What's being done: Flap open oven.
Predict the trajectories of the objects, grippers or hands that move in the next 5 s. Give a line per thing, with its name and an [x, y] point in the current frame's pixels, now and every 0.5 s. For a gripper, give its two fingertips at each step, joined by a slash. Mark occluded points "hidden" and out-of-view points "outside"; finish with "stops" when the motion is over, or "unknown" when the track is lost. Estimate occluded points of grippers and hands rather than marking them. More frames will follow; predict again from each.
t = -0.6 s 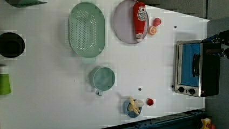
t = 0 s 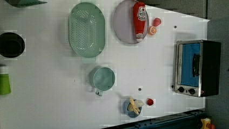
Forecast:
blue oven door with black handle: [190, 65] [190, 65] [190, 65] [190, 65] [190, 65] [190, 65] [190, 65] [189, 65] [188, 65] [184, 65] [176, 64]
robot gripper: outside outside outside [222, 68]/[223, 66] [214, 67]/[215, 65] [207, 67]/[208, 65] [202, 67]/[202, 65] [198, 67]/[198, 65] [194, 66]/[194, 64] [183, 66]/[183, 63] [169, 66]/[169, 64]

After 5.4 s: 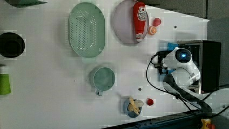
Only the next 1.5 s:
robot gripper: [162, 66]/[162, 64] [161, 64]/[161, 62] [157, 59]/[158, 53] [176, 56]/[175, 52]

